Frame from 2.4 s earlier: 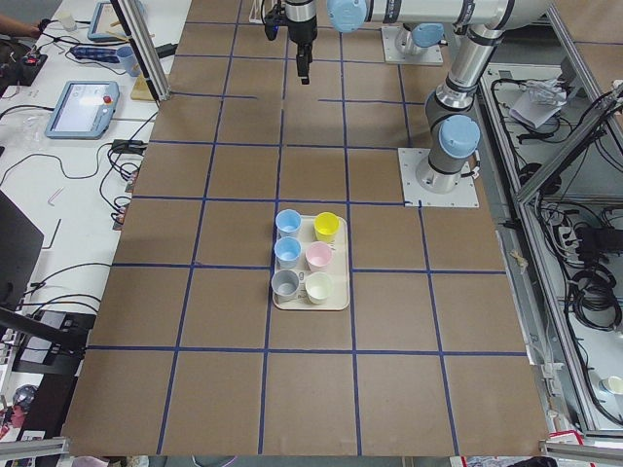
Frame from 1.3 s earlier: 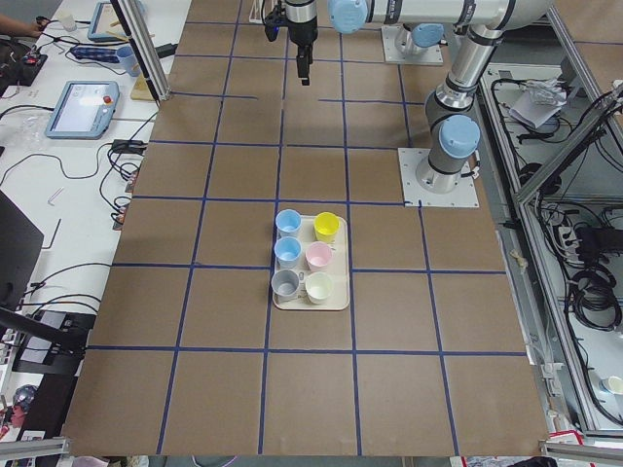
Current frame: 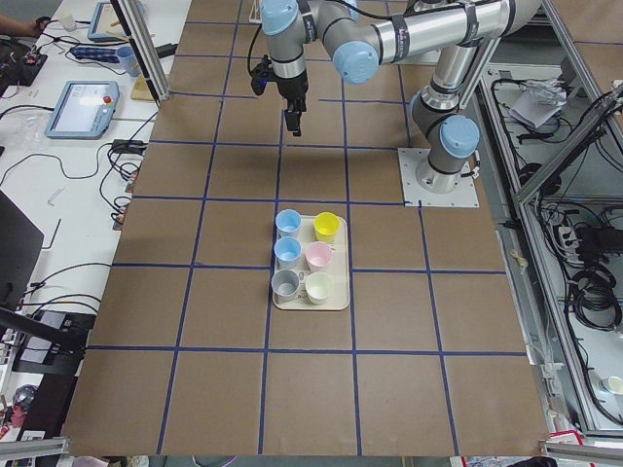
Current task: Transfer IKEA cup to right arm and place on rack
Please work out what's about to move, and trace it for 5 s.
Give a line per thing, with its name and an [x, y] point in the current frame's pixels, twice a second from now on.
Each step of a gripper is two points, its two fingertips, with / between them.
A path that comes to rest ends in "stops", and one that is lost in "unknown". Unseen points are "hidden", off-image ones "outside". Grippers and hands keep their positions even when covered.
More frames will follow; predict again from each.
yellow plastic cup: [326, 227] [326, 227] [326, 227] [326, 227] [326, 227] [326, 227] [326, 227] [326, 226] [328, 225] [328, 217] [314, 183]
robot's left gripper: [298, 135]/[302, 113] [298, 170]/[309, 147] [305, 208]/[320, 185] [297, 227]/[314, 207] [301, 235]/[316, 218] [308, 236]/[319, 222] [312, 239]/[323, 225] [313, 240]/[323, 227] [320, 232]/[320, 232] [322, 225]/[322, 225] [304, 193]/[304, 192]

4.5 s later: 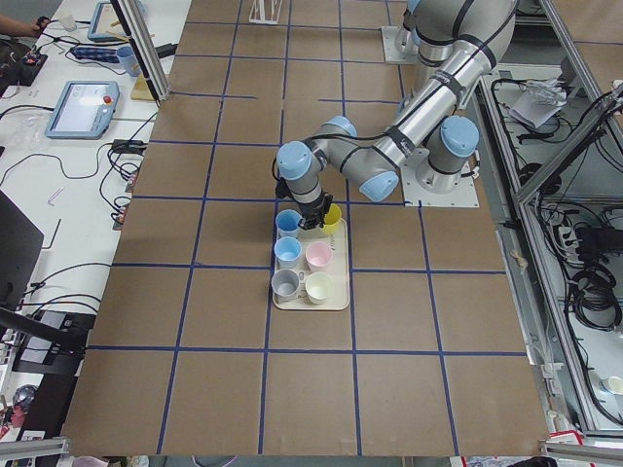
yellow plastic cup: [329, 218] [315, 186] [294, 123] [273, 60] hidden hidden hidden hidden hidden hidden hidden
robot's left gripper: [322, 226]/[322, 225] [305, 195]/[306, 195] [280, 133]/[280, 133] [274, 75]/[274, 74] [278, 31]/[278, 30] [284, 3]/[284, 3] outside stops

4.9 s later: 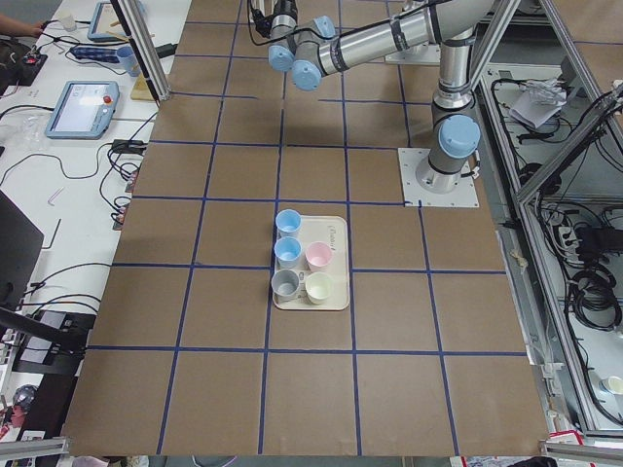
robot's left gripper: outside outside outside outside outside outside [287, 2]/outside [282, 52]/[271, 25] [278, 87]/[271, 62] [287, 97]/[284, 76] [295, 89]/[295, 71]

